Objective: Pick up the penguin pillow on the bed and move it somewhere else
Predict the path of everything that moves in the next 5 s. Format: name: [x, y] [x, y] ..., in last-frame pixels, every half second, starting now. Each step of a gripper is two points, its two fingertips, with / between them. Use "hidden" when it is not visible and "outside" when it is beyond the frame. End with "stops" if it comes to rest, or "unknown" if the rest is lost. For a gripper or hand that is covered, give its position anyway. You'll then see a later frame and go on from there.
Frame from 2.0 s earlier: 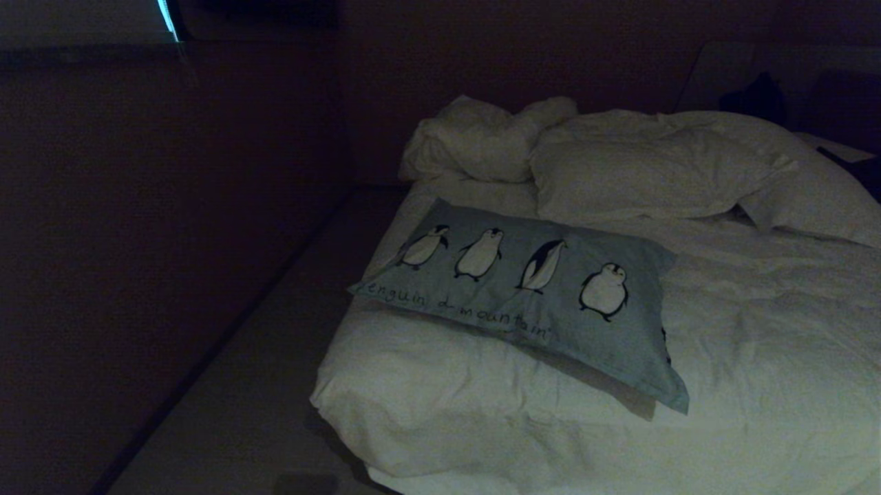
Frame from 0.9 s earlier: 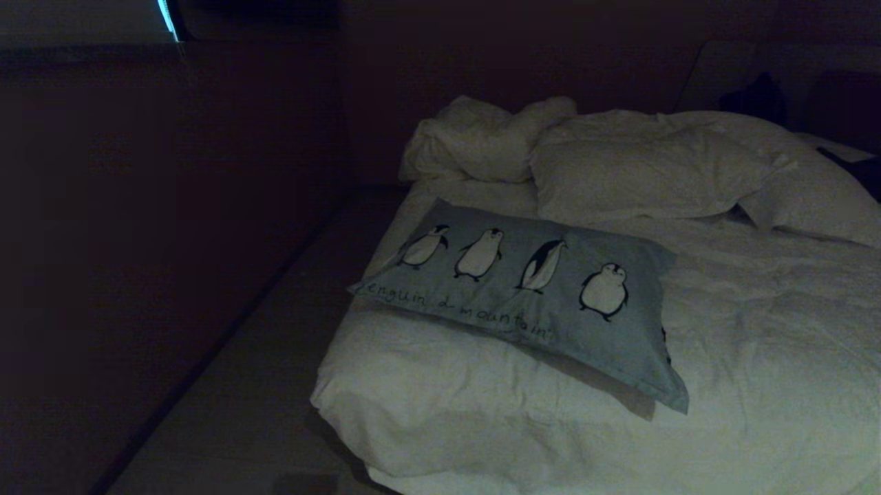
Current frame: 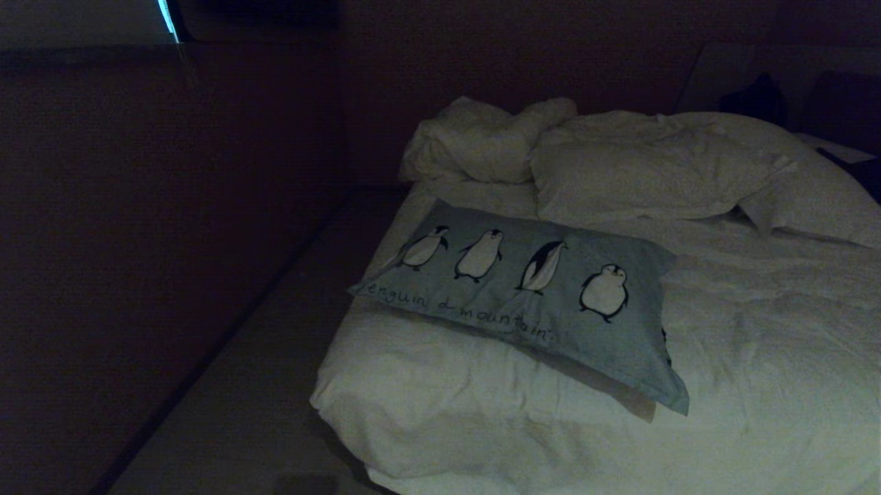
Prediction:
blue penguin pillow: [534, 286] [545, 316] stops
robot's right gripper: outside outside outside outside outside [793, 313]/[793, 313] [693, 221]/[693, 221] [654, 222]/[654, 222] [615, 241]/[615, 241] [592, 253]/[617, 235] [571, 272]/[604, 246]

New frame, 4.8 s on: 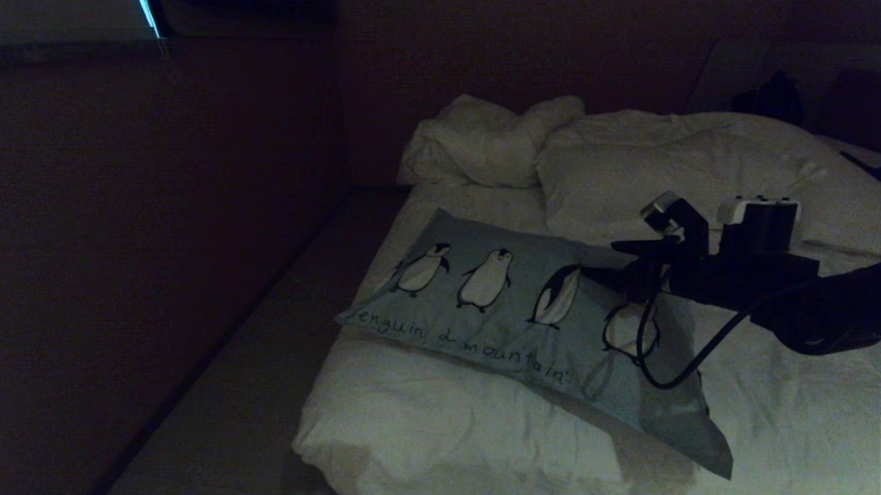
blue penguin pillow: [545, 316] [544, 320] [542, 325] [544, 325] [545, 322] [547, 319] [555, 312] [594, 289] [633, 240] [666, 182] [713, 154]
robot's right gripper: [581, 262]/[612, 238] [553, 298]/[585, 270] [541, 322]/[572, 294] [543, 328]/[569, 303] [554, 313]/[566, 302] [567, 291]/[569, 290] [574, 277]/[575, 276] [602, 227]/[604, 226] [641, 179]/[643, 178] [699, 107]/[701, 107] [771, 76]/[774, 75]

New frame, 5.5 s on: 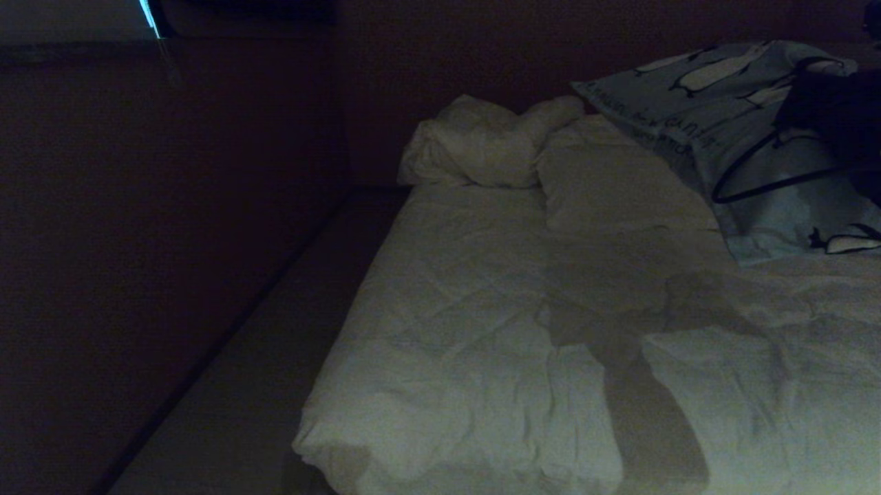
blue penguin pillow: [757, 138] [762, 151] [750, 162] stops
robot's right gripper: [825, 61]/[829, 62] [823, 78]/[827, 78] [810, 91]/[814, 91] stops

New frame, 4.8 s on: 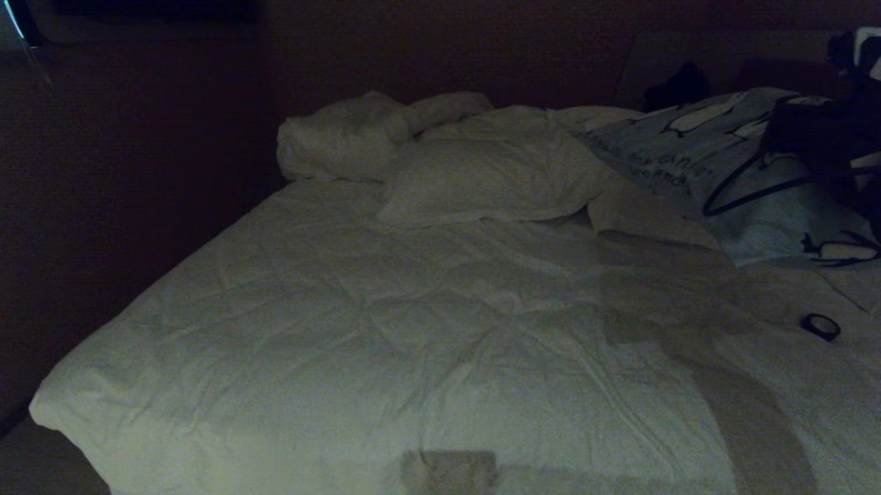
blue penguin pillow: [747, 168] [754, 166] [759, 165] [764, 165] [767, 165] [795, 165] [825, 177] [841, 191] [852, 205] [861, 219] [860, 218]
robot's right gripper: [807, 94]/[810, 94] [818, 91]/[821, 91] [824, 90]/[827, 90] [827, 90]/[830, 90] [830, 89]/[833, 89] [868, 85]/[871, 85] outside outside outside outside outside

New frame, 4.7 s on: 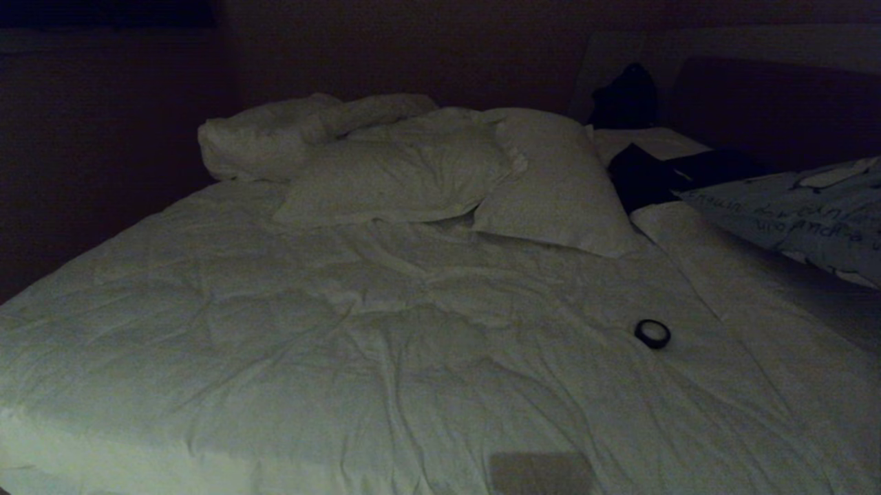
blue penguin pillow: [864, 224] [858, 215] [852, 205] [855, 207] [858, 211] [862, 221] [867, 230] [866, 243] [858, 256] stops

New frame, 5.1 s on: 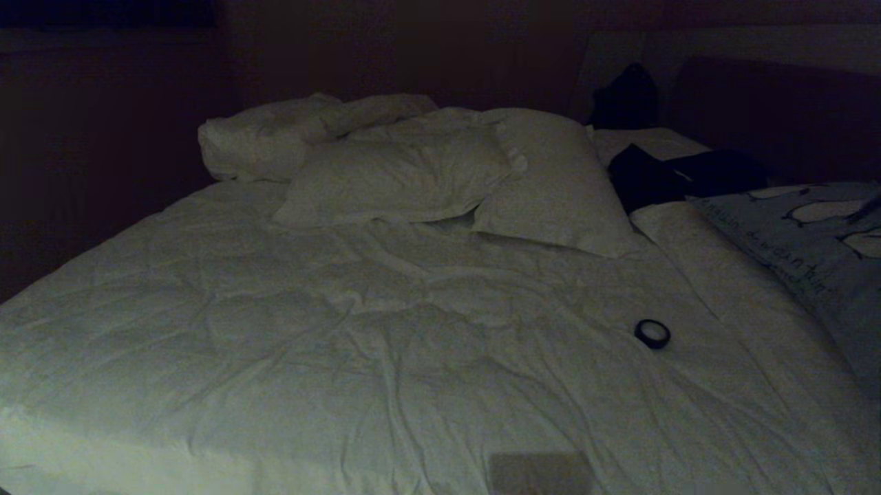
robot's right gripper: outside [821, 122]/[821, 122] [794, 122]/[794, 122] [839, 100]/[840, 100] outside outside outside outside outside outside outside

